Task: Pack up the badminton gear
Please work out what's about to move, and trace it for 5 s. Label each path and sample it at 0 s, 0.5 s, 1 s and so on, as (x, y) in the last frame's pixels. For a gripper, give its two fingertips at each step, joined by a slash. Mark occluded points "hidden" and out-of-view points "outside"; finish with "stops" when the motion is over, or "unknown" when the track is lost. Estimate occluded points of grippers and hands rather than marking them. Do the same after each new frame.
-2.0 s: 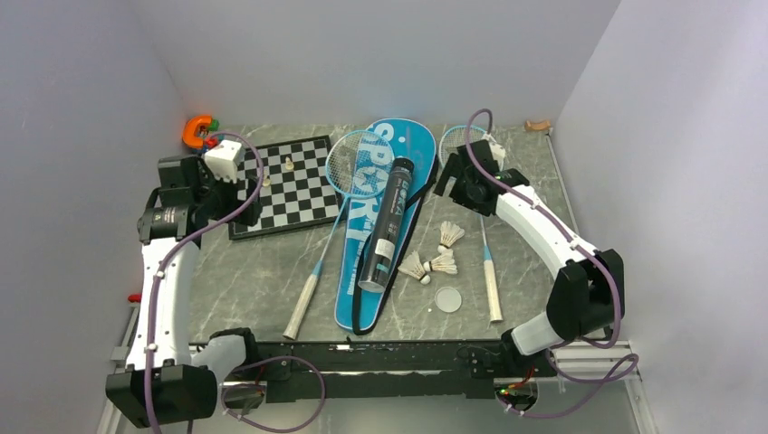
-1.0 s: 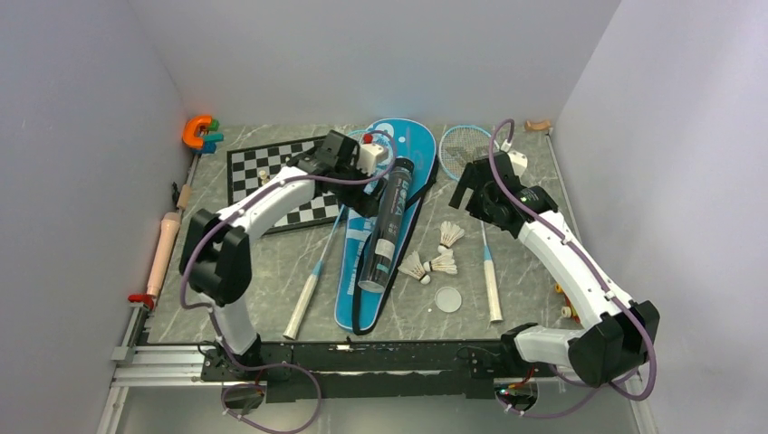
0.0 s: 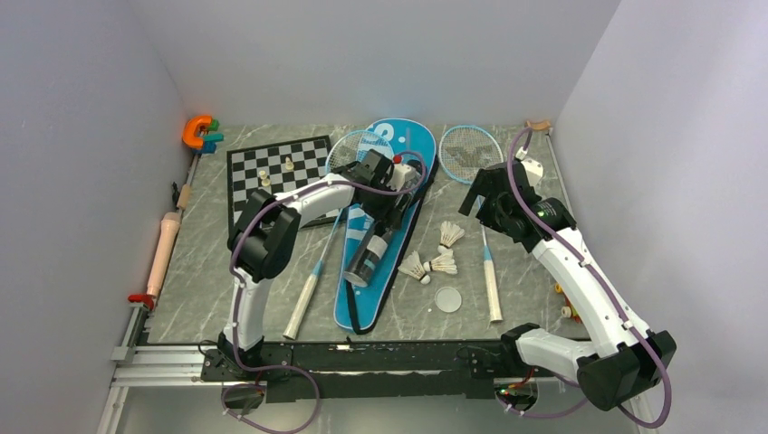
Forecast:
black shuttlecock tube: (385, 227) (336, 185) (288, 221) (275, 252) (282, 253) (285, 256) (289, 254) (292, 251) (295, 248) stops
white feather shuttlecock: (414, 267) (414, 267) (414, 267) (414, 267) (414, 267) (409, 270) (394, 245) (379, 219) (364, 196) (354, 202) (345, 208)
robot's left gripper: (382, 217)/(399, 228) (347, 186)/(364, 203) (266, 215)/(283, 235) (266, 247)/(278, 270) (269, 250)/(281, 274) (273, 248)/(283, 274) (278, 249)/(288, 275) (286, 245)/(297, 270) (288, 241)/(299, 266) stops
robot's right gripper: (468, 207)/(502, 223) (462, 208)/(495, 223) (413, 239)/(442, 244) (399, 244)/(423, 247) (406, 252)/(423, 254) (417, 256)/(418, 256) (404, 213)/(404, 213) (394, 177)/(394, 177) (375, 181)/(375, 181) (359, 186)/(359, 186) (360, 197)/(372, 199)

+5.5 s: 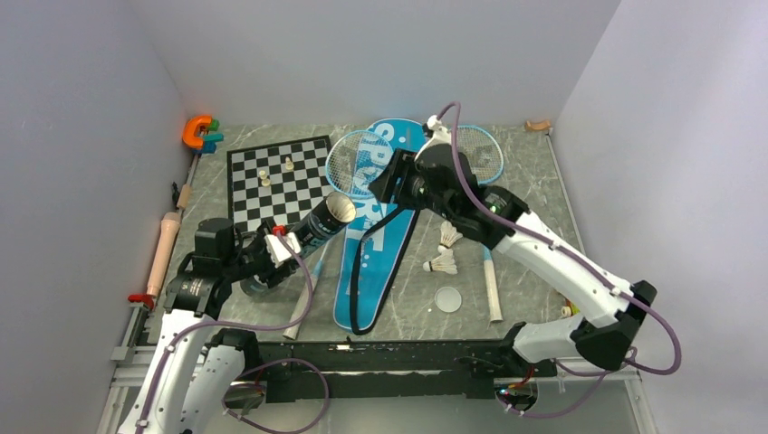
white feather shuttlecock: (336, 213) (338, 221) (340, 225) (340, 225) (340, 226) (341, 227) (345, 228) (346, 227) hidden hidden hidden
white feather shuttlecock: (450, 236) (450, 236) (450, 237) (450, 241) (450, 248) (448, 244) (410, 196) (369, 206) (357, 216) (350, 221) (350, 221)
robot's right gripper: (372, 185)/(392, 189) (447, 208)/(470, 218) (442, 214)/(459, 219) (446, 229)/(459, 232) (449, 239)/(458, 241) (452, 237)/(452, 237) (408, 173)/(408, 173) (368, 194)/(368, 194) (347, 211)/(348, 211) (359, 197)/(381, 196) (354, 219)/(374, 217)

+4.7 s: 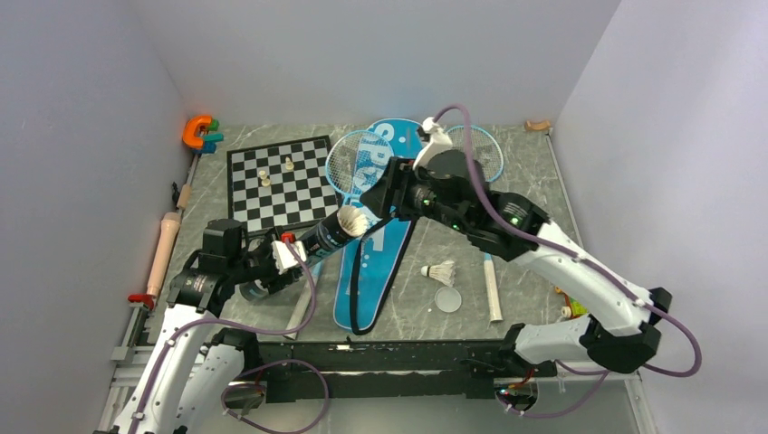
white feather shuttlecock: (439, 272) (439, 272) (439, 272) (439, 272) (439, 273) (440, 271) (429, 252) (394, 220) (377, 233) (368, 236) (363, 239)
robot's right gripper: (362, 197)/(383, 197) (355, 222)/(372, 220) (341, 222)/(365, 220) (416, 207)/(442, 213) (439, 266)/(461, 277) (438, 266)/(449, 271) (439, 240)/(439, 240) (395, 218)/(395, 218) (383, 230)/(383, 230) (363, 233)/(363, 233) (350, 231)/(362, 229)

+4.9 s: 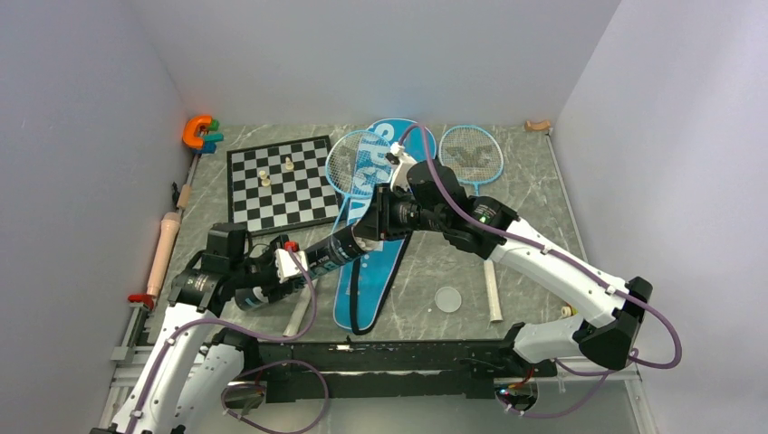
round translucent tube lid: (448, 300) (448, 300) (448, 300) (448, 300) (448, 300) (448, 300) (448, 300) (446, 300) (442, 301) (433, 284) (411, 241)
robot's right gripper: (353, 231)/(359, 230) (371, 216)/(388, 214) (379, 232)/(398, 232) (369, 235)/(385, 234) (355, 238)/(372, 237) (403, 216)/(427, 218) (447, 287)/(467, 291) (450, 294)/(462, 297) (451, 296)/(461, 298) (450, 298)/(450, 298) (423, 229)/(423, 229)

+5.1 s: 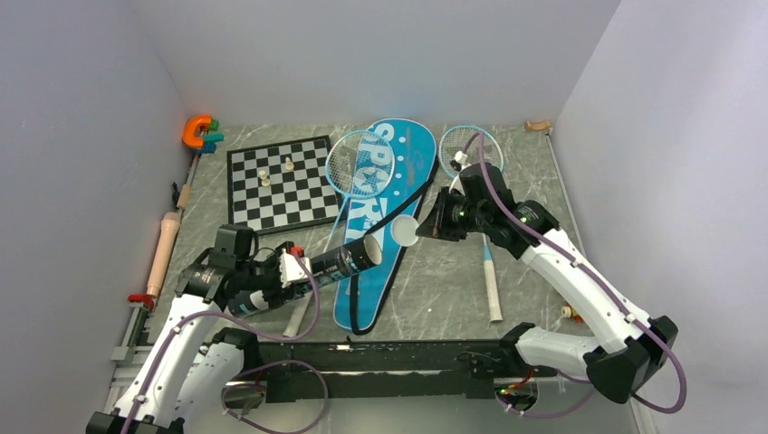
round translucent tube lid: (406, 230) (388, 257) (378, 261) (374, 258) (372, 256) (370, 256) (368, 258) (368, 259) (371, 259) (373, 255) (373, 249)
robot's right gripper: (418, 232)/(418, 232) (394, 260)/(394, 260) (387, 259)/(387, 259) (383, 256)/(383, 256) (384, 254)/(384, 254) (378, 254)/(378, 254) (377, 254)/(377, 254) (376, 258)/(377, 258) (368, 251)/(380, 250) (372, 246)/(389, 245) (373, 251)/(381, 250)

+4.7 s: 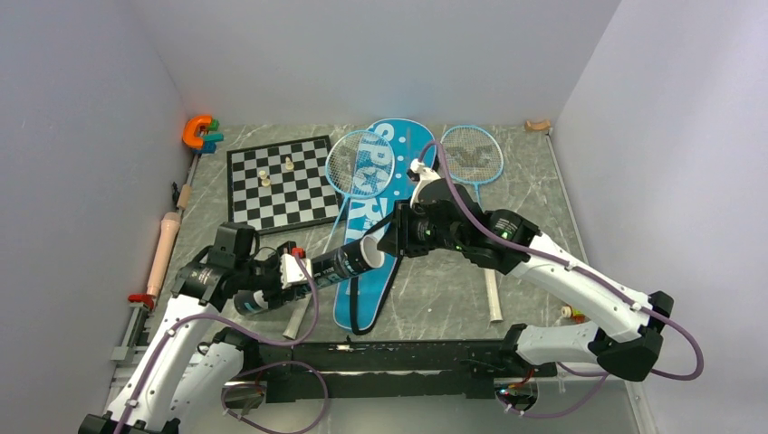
black shuttlecock tube: (310, 275) (310, 273) (311, 270) (312, 267) (312, 269) (312, 270) (310, 262) (308, 253) (276, 239) (213, 230) (201, 236)
round translucent tube lid: (373, 251) (372, 248) (378, 241) (384, 234) (385, 235) (387, 237) (379, 224) (371, 210) (323, 180) (231, 156) (208, 173)
robot's left gripper: (303, 267)/(306, 295) (303, 266)/(306, 294) (301, 265)/(305, 293) (307, 259)/(311, 287) (307, 259)/(311, 287) (307, 260)/(311, 288) (305, 265)/(309, 292) (303, 267)/(308, 293) (278, 226)/(293, 248) (193, 233)/(218, 238) (187, 251)/(210, 252)
robot's right gripper: (379, 245)/(388, 244) (368, 251)/(376, 249) (359, 243)/(364, 242) (377, 230)/(382, 230) (380, 230)/(386, 231) (382, 232)/(391, 232) (367, 229)/(377, 229) (361, 225)/(373, 226) (406, 174)/(433, 180) (415, 204)/(444, 212) (416, 211)/(445, 220)

